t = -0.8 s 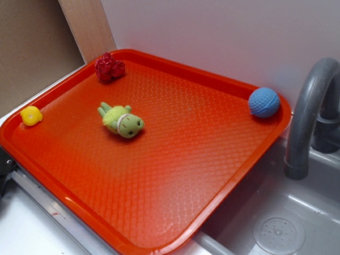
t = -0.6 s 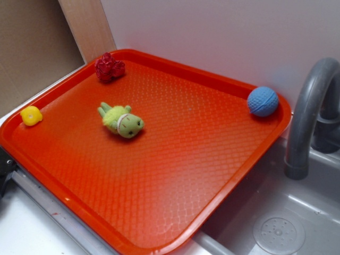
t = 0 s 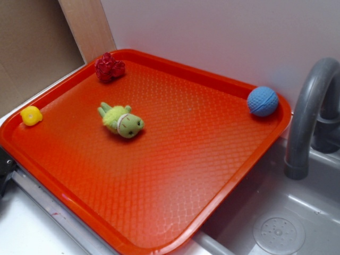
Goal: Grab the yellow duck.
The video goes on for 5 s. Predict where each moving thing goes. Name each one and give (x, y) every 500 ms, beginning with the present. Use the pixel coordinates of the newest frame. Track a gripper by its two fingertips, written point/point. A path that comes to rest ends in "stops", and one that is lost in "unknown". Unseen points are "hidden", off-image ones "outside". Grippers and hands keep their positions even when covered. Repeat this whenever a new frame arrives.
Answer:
yellow rubber duck: (31, 116) (31, 116) (31, 116) (30, 117) (25, 121) (22, 124) stops
black robot gripper: outside (0, 64)/(15, 65) (0, 67)/(4, 65) (17, 88)/(32, 86) (29, 105)/(59, 103) (17, 88)/(45, 84) (8, 98)/(34, 96) (1, 105)/(24, 106) (1, 118)/(21, 122) (4, 124)/(22, 129) (8, 122)/(25, 127)

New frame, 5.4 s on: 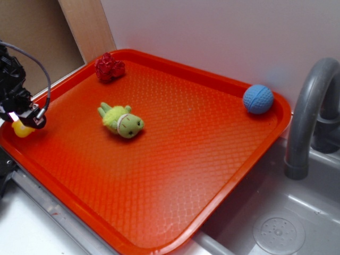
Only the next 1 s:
yellow rubber duck: (23, 127) (23, 118) (15, 61)
black robot gripper: (12, 121)/(27, 126) (11, 110)/(25, 112) (3, 53)/(16, 53)

